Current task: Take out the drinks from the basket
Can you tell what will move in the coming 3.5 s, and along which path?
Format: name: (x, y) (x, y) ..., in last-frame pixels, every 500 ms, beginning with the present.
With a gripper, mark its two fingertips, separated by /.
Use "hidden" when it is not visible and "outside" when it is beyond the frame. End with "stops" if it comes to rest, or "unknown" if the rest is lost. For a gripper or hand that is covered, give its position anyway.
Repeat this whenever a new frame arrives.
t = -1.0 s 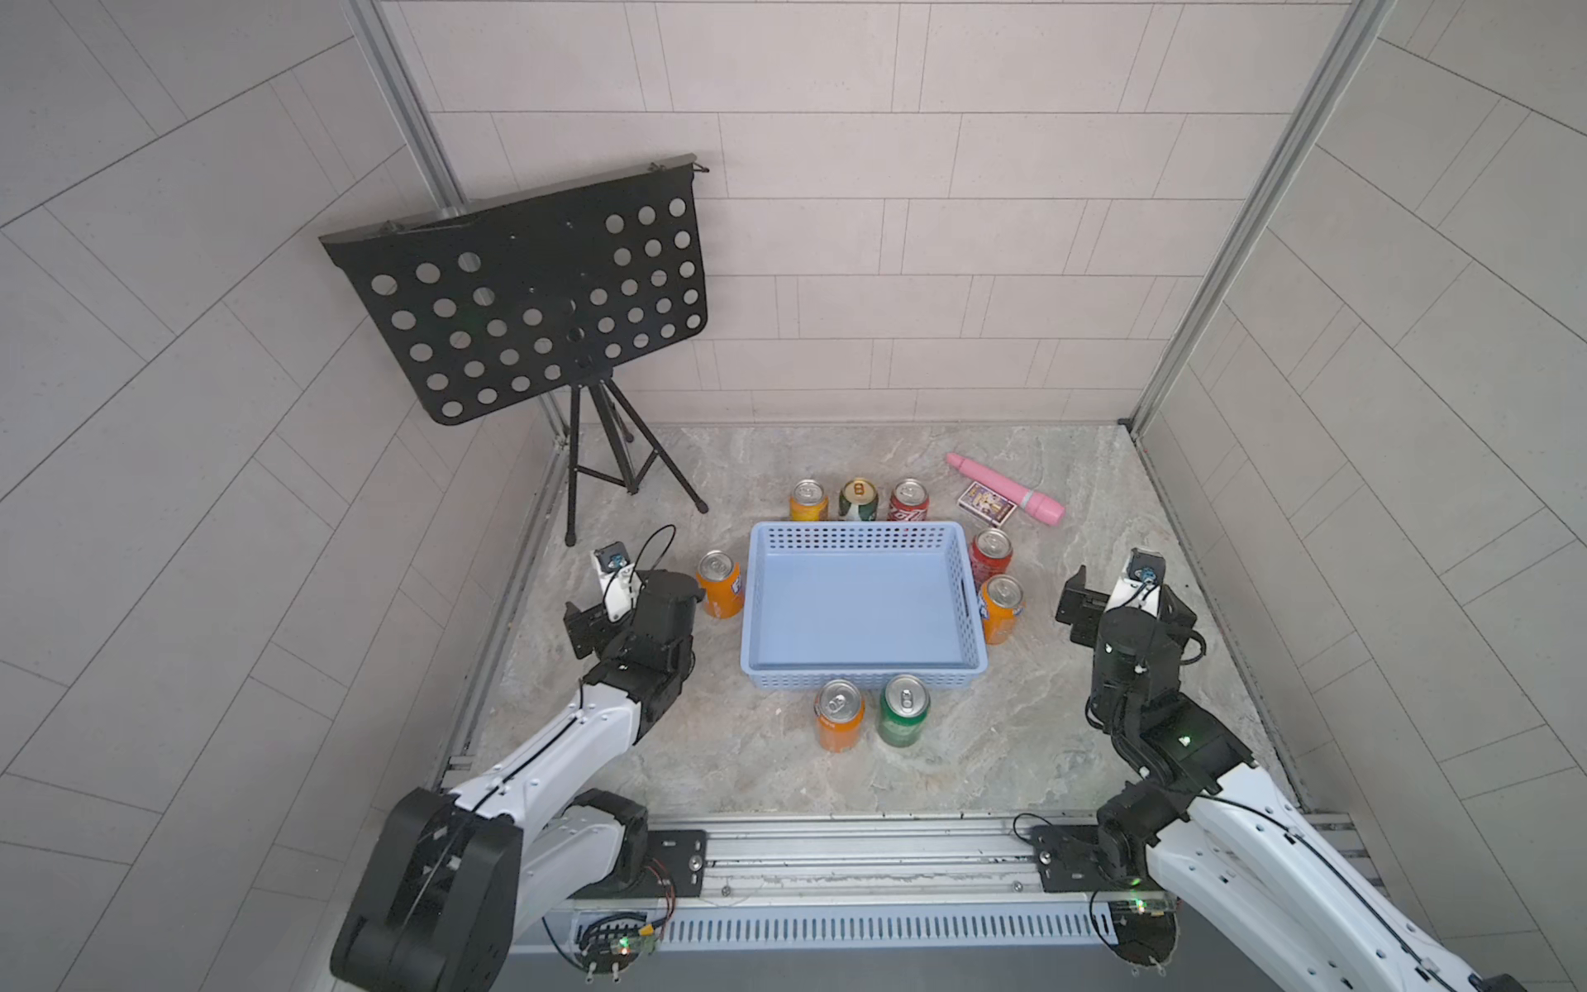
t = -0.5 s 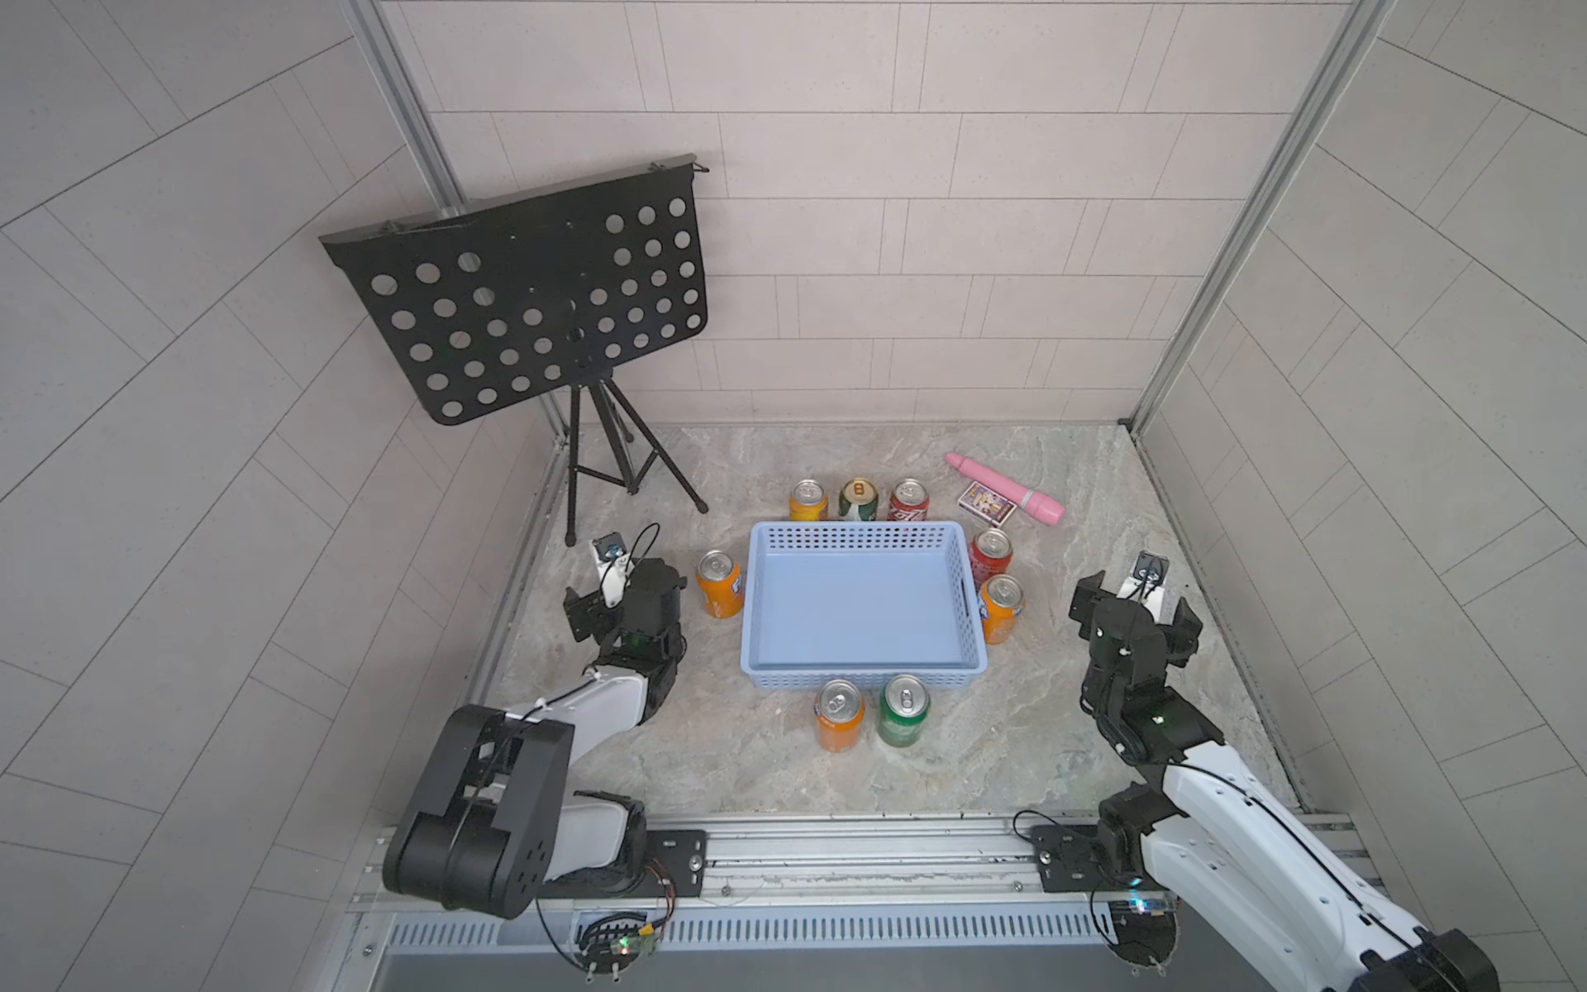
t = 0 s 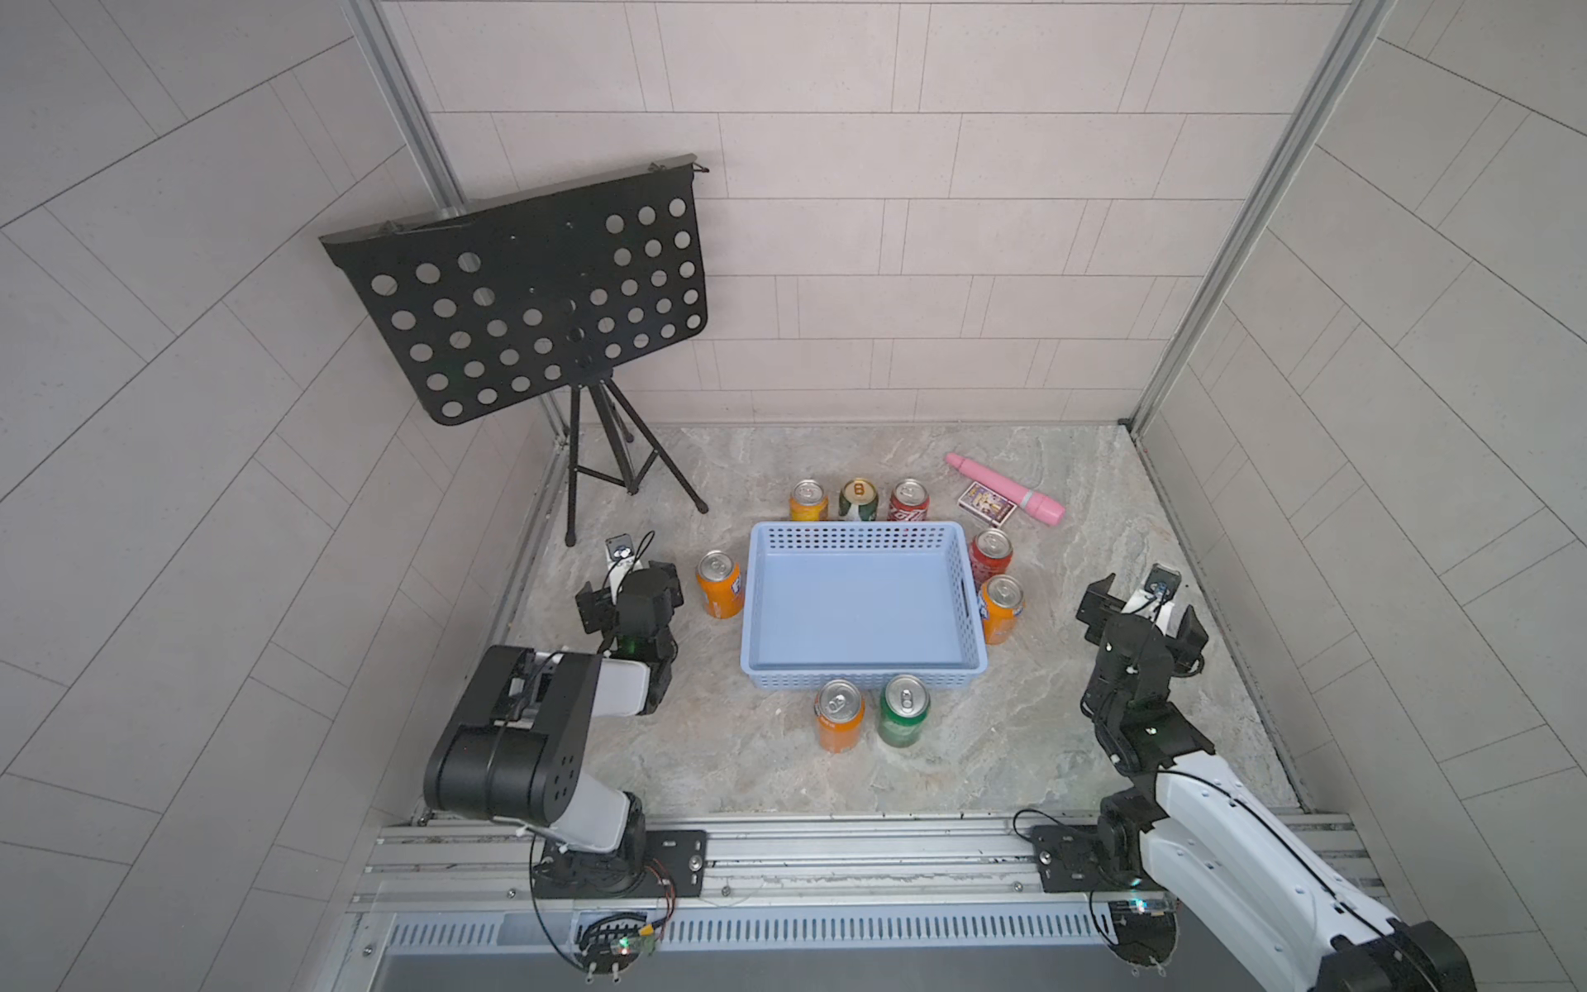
right gripper: (1108, 578)/(1193, 610) (1094, 573)/(1170, 600) (1077, 566)/(1151, 590) (1061, 570)/(1133, 590) (1055, 556)/(1129, 575) stops

